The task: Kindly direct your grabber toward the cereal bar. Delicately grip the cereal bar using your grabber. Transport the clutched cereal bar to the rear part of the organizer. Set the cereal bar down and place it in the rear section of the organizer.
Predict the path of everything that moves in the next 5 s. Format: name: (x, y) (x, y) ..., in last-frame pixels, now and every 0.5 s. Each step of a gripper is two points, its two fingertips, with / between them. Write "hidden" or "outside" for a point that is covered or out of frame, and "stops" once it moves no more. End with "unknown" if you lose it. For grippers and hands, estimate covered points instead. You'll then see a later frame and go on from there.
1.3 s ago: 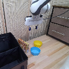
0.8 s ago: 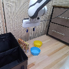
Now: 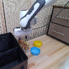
yellow patterned cereal bar box: (23, 46) (23, 46) (23, 46) (23, 46) (23, 43) (24, 38) (24, 32) (23, 27) (23, 23) (20, 22) (17, 23)
gripper: (26, 38)/(20, 39) (25, 41)/(19, 42) (25, 42)/(20, 44) (24, 45)/(21, 46) (23, 42)/(22, 43) (24, 36)/(22, 37) (24, 30)/(22, 30) (24, 26)/(22, 26) (24, 21)/(22, 21) (23, 20)/(21, 20) (19, 21)/(17, 21)

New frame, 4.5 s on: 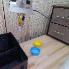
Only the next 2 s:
yellow patterned cereal bar box: (20, 22) (17, 23) (13, 26) (9, 31) (5, 36)
gripper: (23, 20)/(21, 20) (19, 21)/(17, 21) (15, 24)/(13, 23) (11, 28)/(9, 27) (5, 33)/(3, 32)

